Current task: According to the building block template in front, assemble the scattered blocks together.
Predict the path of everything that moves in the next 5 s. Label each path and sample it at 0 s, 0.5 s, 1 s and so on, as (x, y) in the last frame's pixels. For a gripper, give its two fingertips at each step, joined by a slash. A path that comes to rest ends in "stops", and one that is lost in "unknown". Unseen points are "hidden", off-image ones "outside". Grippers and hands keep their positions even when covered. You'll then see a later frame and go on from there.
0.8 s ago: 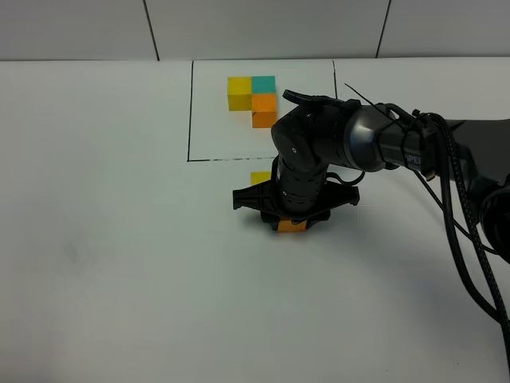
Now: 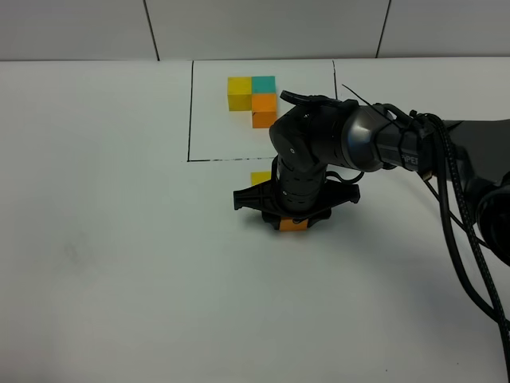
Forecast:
black robot gripper: (277, 227)/(310, 226) (277, 227)/(310, 226) (277, 227)/(310, 226) (267, 228)/(312, 224) (268, 214)/(341, 203) (307, 184)/(388, 169) (376, 182)/(453, 171) (440, 160)/(508, 153) outside outside outside

